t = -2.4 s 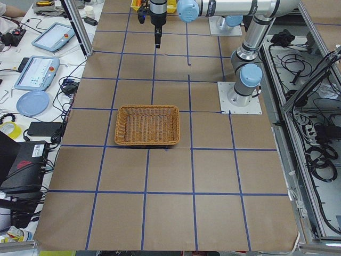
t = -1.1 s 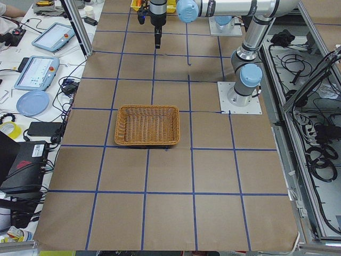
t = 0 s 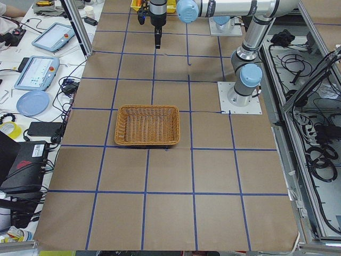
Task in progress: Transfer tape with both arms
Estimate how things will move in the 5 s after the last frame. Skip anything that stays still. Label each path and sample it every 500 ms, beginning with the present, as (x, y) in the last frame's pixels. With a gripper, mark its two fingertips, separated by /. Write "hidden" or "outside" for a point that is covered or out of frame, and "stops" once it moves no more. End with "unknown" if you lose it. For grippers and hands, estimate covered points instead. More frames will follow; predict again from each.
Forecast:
yellow tape roll: hidden hidden hidden hidden hidden (151, 44) (153, 48) (156, 52) stops
robot's right gripper: outside outside outside (142, 2)/(142, 0) (143, 26)/(143, 24) (152, 40)/(152, 39) (156, 47)/(155, 45) (153, 46)/(153, 41) (148, 24)/(149, 18) (156, 5)/outside outside

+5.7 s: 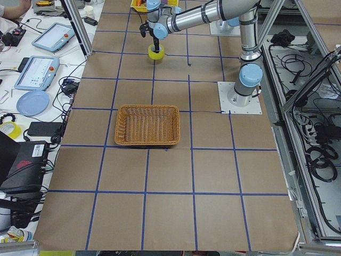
yellow tape roll: (156, 52) (156, 52) (155, 51) (154, 50) (153, 50) (151, 63) (150, 76) (149, 91) (148, 109) (148, 120) (148, 122)
robot's left gripper: (157, 53)/(156, 44) (156, 57)/(154, 49) (156, 59)/(155, 52) (155, 55)/(155, 53) (153, 53)/(153, 50) (150, 58)/(150, 56) (147, 78)/(148, 76) (148, 103)/(149, 100) (145, 121)/(146, 118) (143, 126)/(144, 123) (136, 117)/(141, 108)

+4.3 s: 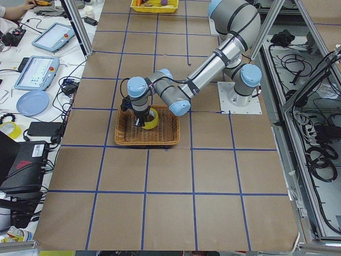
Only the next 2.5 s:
robot's left gripper: (144, 125)/(145, 122) (139, 125)/(143, 118) (135, 98)/(139, 90) (141, 70)/(142, 61) (152, 52)/(154, 42) (157, 46)/(158, 36)

